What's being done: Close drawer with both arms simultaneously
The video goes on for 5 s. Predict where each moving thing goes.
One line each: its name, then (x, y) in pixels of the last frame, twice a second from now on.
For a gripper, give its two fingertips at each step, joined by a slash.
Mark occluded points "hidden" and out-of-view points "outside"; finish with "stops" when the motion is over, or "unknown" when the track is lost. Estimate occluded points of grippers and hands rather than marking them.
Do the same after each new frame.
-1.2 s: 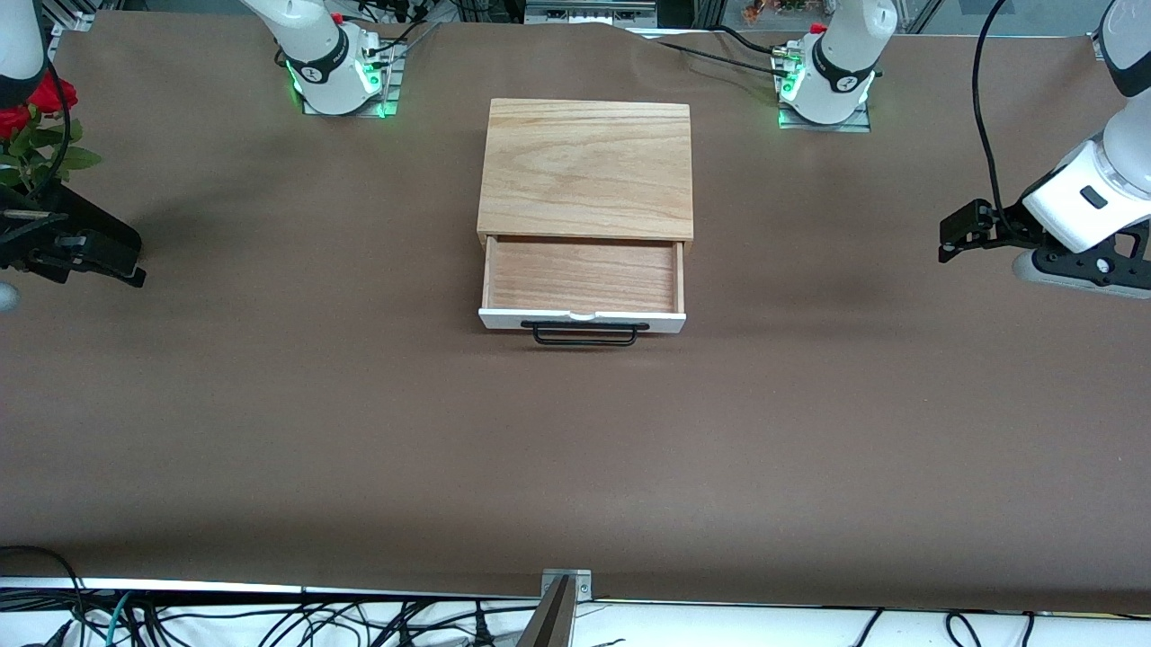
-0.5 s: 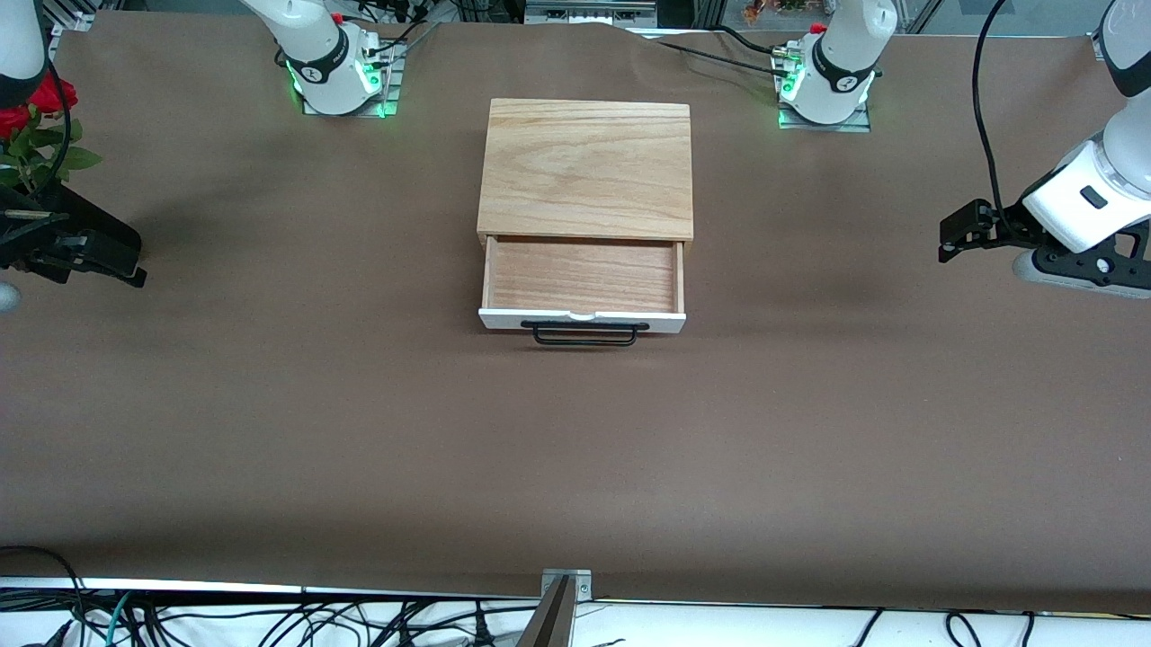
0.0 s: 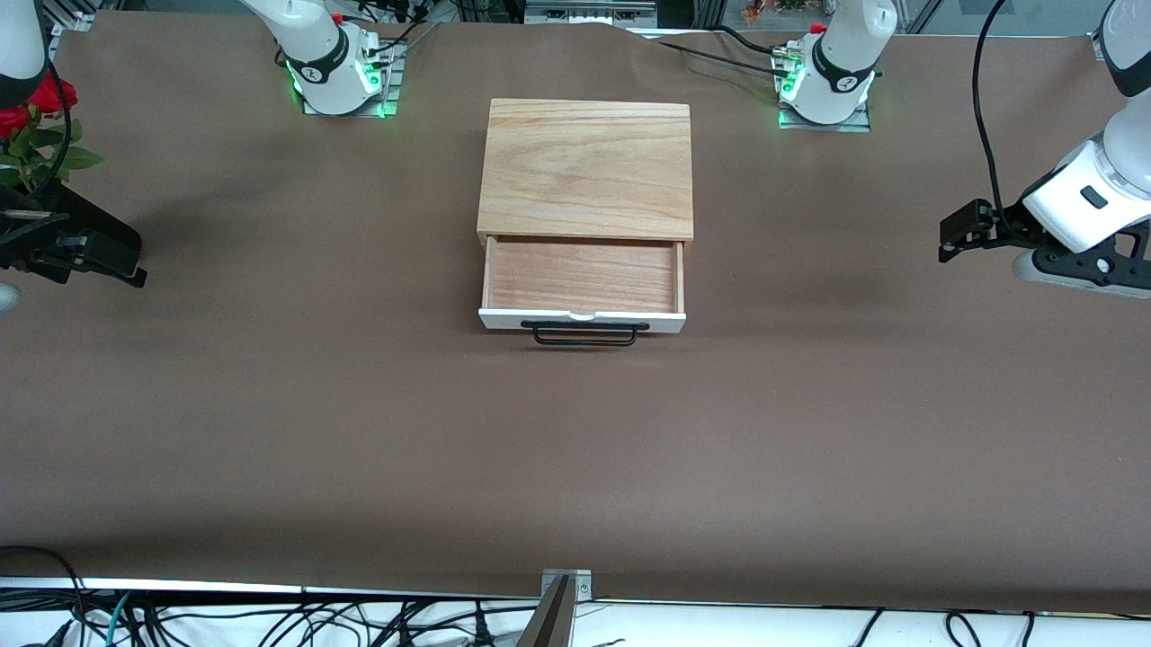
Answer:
robot's left gripper: (941, 257)/(1013, 269) (941, 257)/(1013, 269) (941, 257)/(1013, 269) (941, 257)/(1013, 269) (941, 257)/(1013, 269) (941, 257)/(1013, 269) (915, 261)/(983, 275) (800, 289)/(853, 308) (705, 321)/(752, 339) (639, 335)/(684, 352) (616, 327)/(660, 345)
robot's right gripper: (71, 278)/(141, 282) (71, 278)/(141, 282) (70, 278)/(141, 282) (72, 279)/(142, 282) (76, 279)/(146, 282) (85, 279)/(154, 282) (138, 290)/(205, 287) (285, 339)/(348, 323) (383, 363)/(438, 345) (446, 369)/(497, 351) (478, 357)/(526, 339)

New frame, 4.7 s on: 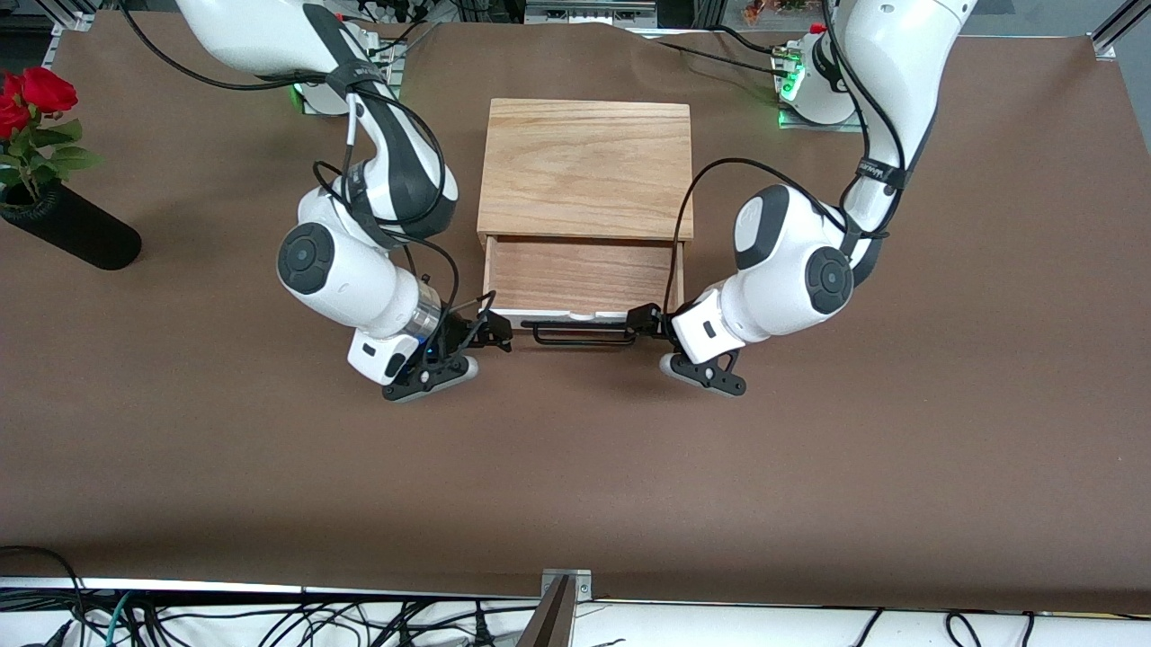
wooden drawer with white front and black handle: (583, 262) (583, 261) (583, 246) (584, 225) (584, 204) (584, 194) stops
robot's left gripper: (624, 332)/(668, 350) (613, 325)/(657, 343) (613, 307)/(656, 325) (618, 289)/(660, 307) (627, 261)/(668, 279) (631, 247)/(672, 266) (636, 248)/(678, 265) (680, 274)/(723, 292) (799, 302)/(856, 321) (899, 299)/(970, 314) (923, 248)/(996, 255)
robot's right gripper: (458, 365)/(508, 347) (483, 355)/(531, 337) (500, 345)/(546, 326) (507, 313)/(552, 293) (507, 289)/(551, 268) (507, 275)/(550, 254) (504, 273)/(547, 251) (501, 280)/(547, 254) (421, 337)/(471, 311) (293, 373)/(350, 354) (137, 364)/(205, 354)

